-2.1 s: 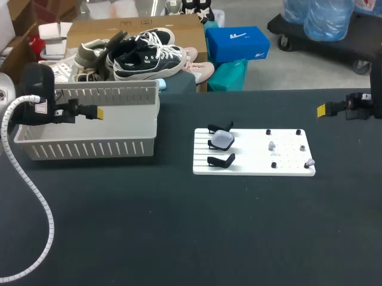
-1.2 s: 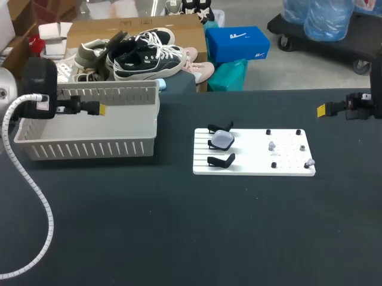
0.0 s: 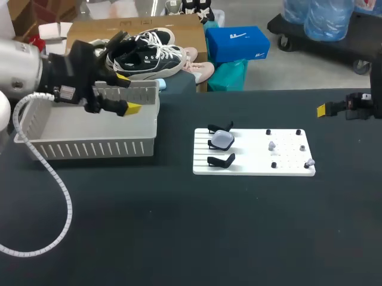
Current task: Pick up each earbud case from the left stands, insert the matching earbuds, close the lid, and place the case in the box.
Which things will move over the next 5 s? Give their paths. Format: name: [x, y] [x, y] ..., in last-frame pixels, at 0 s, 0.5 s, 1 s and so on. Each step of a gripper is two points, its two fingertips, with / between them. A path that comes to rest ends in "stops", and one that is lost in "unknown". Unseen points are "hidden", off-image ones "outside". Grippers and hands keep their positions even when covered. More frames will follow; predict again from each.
robot's left gripper: [129, 85]/[139, 109] [129, 85]/[138, 108] [144, 91]/[148, 117] [169, 101]/[171, 126] [191, 108]/[189, 132] [206, 118]/[203, 140] [212, 124]/[209, 146] [215, 126]/[215, 147] [216, 130]/[217, 152] stops

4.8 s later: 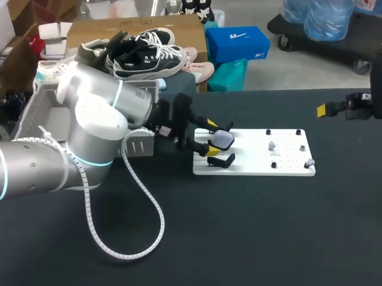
lavender earbud case: [222, 139] [222, 139] [222, 139] [222, 139] [223, 139] [221, 135] [220, 123] [224, 119] [227, 114] [230, 110] [234, 114]
robot's left gripper: [216, 130]/[218, 152] [217, 132]/[219, 151] [219, 134]/[220, 149] [219, 137]/[220, 147] [219, 139]/[219, 145] [218, 136]/[219, 142] [217, 123]/[218, 130] [221, 113]/[222, 121] [226, 109]/[227, 116] [227, 110]/[228, 117] [230, 114]/[231, 122]
robot's right gripper: [320, 113]/[346, 116] [320, 113]/[346, 116] [320, 113]/[346, 116] [320, 113]/[346, 116] [320, 113]/[346, 116] [320, 113]/[346, 116] [320, 113]/[346, 116] [308, 120]/[334, 119] [284, 129]/[309, 125] [260, 127]/[283, 121] [249, 127]/[272, 122]

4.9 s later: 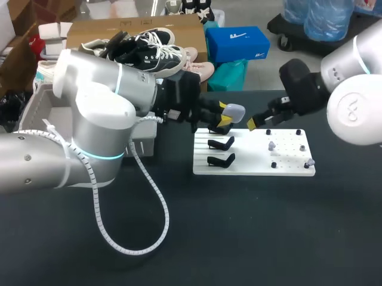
lavender earbud case: [233, 113] [236, 118] [236, 120] [236, 121] [233, 116] [233, 110] [238, 107] [239, 108] [240, 107] stops
robot's left gripper: [229, 113]/[231, 120] [232, 117]/[233, 125] [233, 119]/[234, 127] [233, 123]/[234, 131] [230, 120]/[230, 127] [229, 111]/[229, 119] [235, 110]/[236, 118] [237, 110]/[237, 119] [239, 108]/[240, 116] stops
robot's right gripper: [251, 127]/[274, 122] [246, 127]/[268, 122] [244, 125]/[266, 120] [247, 120]/[270, 115] [260, 114]/[283, 109] [284, 114]/[308, 108] [297, 124]/[321, 116] [300, 129]/[324, 121] [304, 140]/[328, 128] [310, 153]/[334, 138] [309, 165]/[334, 148]

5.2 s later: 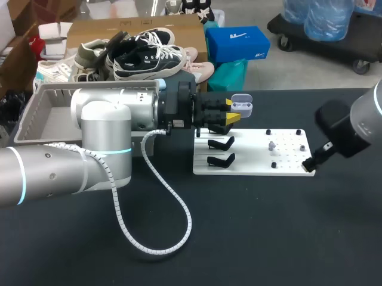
robot's right gripper: [306, 167]/[330, 149] [308, 172]/[328, 153] [307, 175]/[325, 158] [306, 174]/[324, 158] [307, 171]/[320, 160] [308, 171]/[319, 162] [308, 169]/[316, 162] [308, 168]/[313, 163] [309, 163]/[313, 160] [313, 160]/[318, 157] [315, 160]/[319, 157]

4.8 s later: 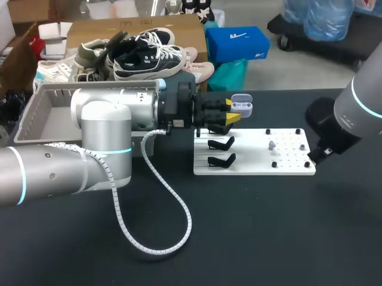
lavender earbud: hidden hidden [303, 132] [277, 111] [259, 99] [250, 96] [246, 97] [245, 101] [245, 104] stops
robot's right gripper: [315, 161]/[319, 158] [311, 153]/[316, 151] [298, 136]/[305, 137] [272, 115]/[278, 117] [257, 103]/[263, 105] [247, 101]/[253, 103] [244, 103]/[250, 105] [243, 103]/[249, 105] [244, 104]/[250, 106] [233, 101]/[259, 108] [257, 120]/[280, 126]

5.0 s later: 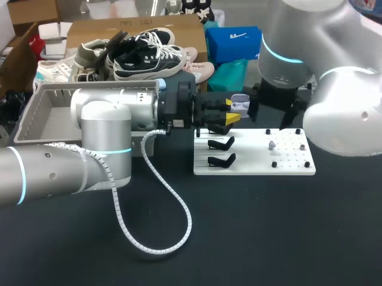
robot's right gripper: [257, 120]/[280, 126] [264, 126]/[288, 134] [260, 128]/[290, 137] [261, 137]/[288, 143] [262, 140]/[286, 147] [262, 141]/[286, 149] [263, 144]/[281, 150] [265, 145]/[281, 150] [266, 146]/[279, 151] [268, 147]/[278, 150] [270, 147]/[275, 149]

